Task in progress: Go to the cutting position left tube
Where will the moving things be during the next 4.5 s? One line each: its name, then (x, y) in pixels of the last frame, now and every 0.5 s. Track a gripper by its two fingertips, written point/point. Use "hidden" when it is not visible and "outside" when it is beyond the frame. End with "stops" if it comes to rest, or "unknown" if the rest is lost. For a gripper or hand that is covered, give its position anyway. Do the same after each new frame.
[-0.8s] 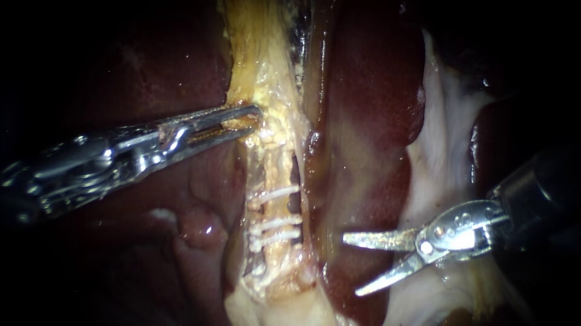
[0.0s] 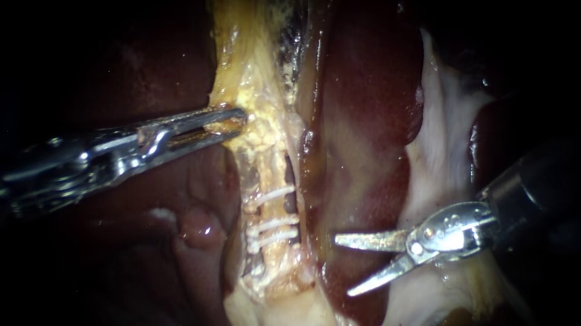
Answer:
yellow gallbladder neck with clipped tubes: (260, 136) (243, 134) (242, 135) stops
left gripper: (247, 119)/(245, 124) (217, 119)/(215, 124) (214, 120)/(212, 126) stops
right gripper: (335, 239)/(348, 293) (304, 225)/(311, 276) (287, 215)/(295, 261) (270, 206)/(278, 246) (260, 205)/(262, 243) (254, 210)/(246, 248) (248, 216)/(231, 254) (227, 217)/(221, 251) (207, 218)/(212, 248) (194, 218)/(206, 246)

